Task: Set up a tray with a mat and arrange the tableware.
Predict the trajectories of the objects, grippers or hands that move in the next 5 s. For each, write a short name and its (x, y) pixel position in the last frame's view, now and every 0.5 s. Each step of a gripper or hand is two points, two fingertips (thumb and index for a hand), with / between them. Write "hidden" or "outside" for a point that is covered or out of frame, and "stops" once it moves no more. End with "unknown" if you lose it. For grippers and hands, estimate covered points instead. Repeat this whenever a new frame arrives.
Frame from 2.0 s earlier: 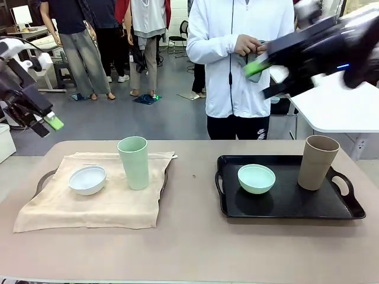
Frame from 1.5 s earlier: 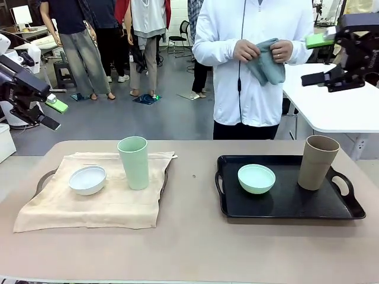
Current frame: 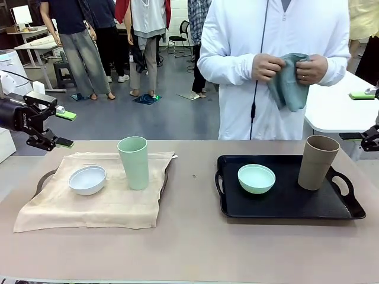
teal cloth mat: (289, 81) (292, 81) (290, 80) (281, 81) (276, 86) (273, 93) (270, 100) (266, 94) (258, 81) (262, 78) (260, 73)
hand on the left: (284, 60)/(285, 64) (287, 61)/(289, 65) (286, 60)/(288, 64) (274, 66)/(276, 70) (270, 66)/(272, 71) (271, 64)/(275, 68) (273, 61)/(277, 66) (267, 57)/(270, 60) (245, 49)/(246, 53) (216, 45)/(218, 51) (241, 16)/(243, 20)
hand on the right: (304, 58)/(296, 64) (309, 58)/(300, 64) (309, 55)/(301, 61) (291, 48)/(286, 55) (281, 49)/(279, 56) (278, 54)/(279, 60) (275, 60)/(278, 65) (274, 55)/(275, 60) (294, 50)/(291, 58) (317, 57)/(310, 68) (311, 85)/(309, 92)
robot's left gripper: (74, 120)/(72, 145) (74, 120)/(72, 145) (74, 120)/(72, 145) (74, 120)/(72, 145) (74, 120)/(72, 145) (87, 117)/(82, 141) (158, 114)/(136, 123) (185, 131)/(162, 129) (205, 147)/(180, 147) (226, 152)/(201, 153) (227, 153)/(202, 154)
robot's right gripper: (340, 136)/(348, 99) (340, 136)/(348, 99) (340, 136)/(348, 99) (340, 136)/(348, 99) (340, 136)/(348, 99) (347, 131)/(354, 99) (377, 129)/outside (378, 129)/outside (367, 138)/outside (360, 144)/(376, 156) (347, 143)/(363, 157)

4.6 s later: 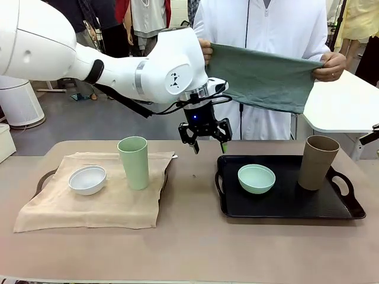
mint green bowl: (256, 179) (256, 179) (256, 179) (256, 179) (256, 179) (256, 179) (257, 179) (259, 179) (263, 178) (264, 177) (280, 141)
tall brown cup: (317, 163) (317, 163) (317, 163) (317, 163) (317, 163) (317, 163) (313, 162) (312, 162) (312, 162) (316, 156) (355, 120)
teal cloth mat: (264, 78) (260, 71) (253, 91) (257, 90) (253, 86) (256, 91) (260, 93) (262, 93) (261, 91) (263, 80) (266, 90)
hand on the left: (210, 44)/(213, 50) (249, 9)/(251, 13) (283, 27)/(280, 34) (270, 29)/(268, 36) (266, 24)/(264, 30) (267, 34)/(265, 38) (266, 37)/(264, 41) (250, 38)/(248, 43) (218, 38)/(217, 44) (209, 27)/(211, 37) (211, 41)/(211, 47)
hand on the right: (322, 59)/(313, 70) (308, 92)/(308, 98) (275, 58)/(271, 67) (283, 47)/(281, 55) (276, 27)/(278, 35) (267, 29)/(270, 37) (268, 35)/(271, 42) (284, 40)/(282, 46) (313, 39)/(309, 45) (329, 28)/(319, 37) (335, 46)/(327, 53)
robot's left gripper: (224, 152)/(199, 152) (230, 155)/(205, 156) (242, 160)/(218, 163) (245, 163)/(221, 165) (256, 173)/(231, 175) (258, 179)/(233, 180) (258, 183)/(240, 183) (254, 180)/(244, 180) (250, 178)/(248, 178) (249, 178)/(247, 178) (261, 144)/(259, 144)
robot's right gripper: (360, 143)/(377, 155) (341, 143)/(356, 158) (326, 143)/(342, 158) (325, 144)/(341, 158) (315, 150)/(332, 165) (308, 160)/(325, 174) (302, 164)/(314, 174) (302, 164)/(313, 173) (304, 168)/(308, 171) (304, 157)/(318, 169) (337, 123)/(355, 139)

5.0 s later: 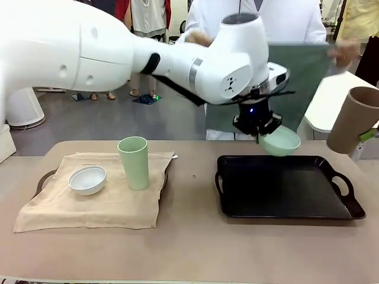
mint green bowl: (280, 141) (285, 130) (284, 133) (284, 133) (284, 133) (284, 133) (284, 133) (279, 139) (273, 147) (267, 155) (269, 165)
tall brown cup: (355, 120) (364, 113) (362, 115) (362, 115) (362, 115) (362, 115) (362, 115) (351, 123) (338, 134) (324, 145) (322, 150)
teal cloth mat: (266, 90) (285, 153) (290, 180) (292, 196) stops
hand on the left: (211, 41)/(211, 47) (222, 153)/(227, 162) (227, 191)/(231, 204) (226, 193)/(226, 215) (214, 115)/(212, 124) (210, 122)/(207, 130) (206, 130)/(202, 137) (206, 133)/(203, 140) (208, 136)/(204, 142) (210, 138)/(205, 144) (213, 138)/(208, 145)
hand on the right: (335, 46)/(327, 53) (351, 153)/(348, 166) (366, 192)/(371, 208) (366, 211)/(371, 222) (335, 122)/(326, 128) (315, 117)/(309, 124) (295, 112)/(293, 119) (290, 118)/(289, 125) (288, 127)/(288, 134) (287, 137)/(288, 144) (288, 137)/(290, 144)
robot's left gripper: (261, 144)/(259, 144) (267, 129)/(265, 129) (265, 133)/(264, 133) (266, 132)/(264, 132) (266, 132)/(264, 132) (266, 132)/(264, 132) (266, 132)/(264, 132) (266, 132)/(264, 132) (263, 136)/(261, 136) (252, 156)/(251, 156) (254, 164)/(252, 164)
robot's right gripper: (337, 123)/(355, 139) (350, 115)/(369, 133) (348, 117)/(368, 135) (348, 116)/(368, 134) (348, 116)/(368, 134) (348, 116)/(368, 134) (348, 116)/(368, 134) (348, 116)/(368, 134) (343, 120)/(362, 138) (310, 146)/(328, 160) (309, 151)/(326, 164)

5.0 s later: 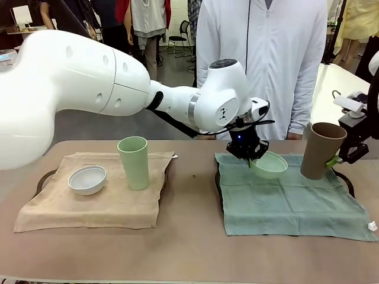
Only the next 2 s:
mint green bowl: (269, 165) (265, 176) (260, 176) (257, 176) (257, 176)
tall brown cup: (322, 150) (316, 166) stops
robot's left gripper: (254, 164)/(252, 164) (261, 174)/(242, 172) (254, 177)/(239, 175) (242, 170)/(226, 167) (240, 141)/(223, 139)
robot's right gripper: (309, 151)/(326, 164) (302, 167)/(323, 181) (306, 165)/(325, 178) (333, 162)/(351, 173) (368, 146)/outside

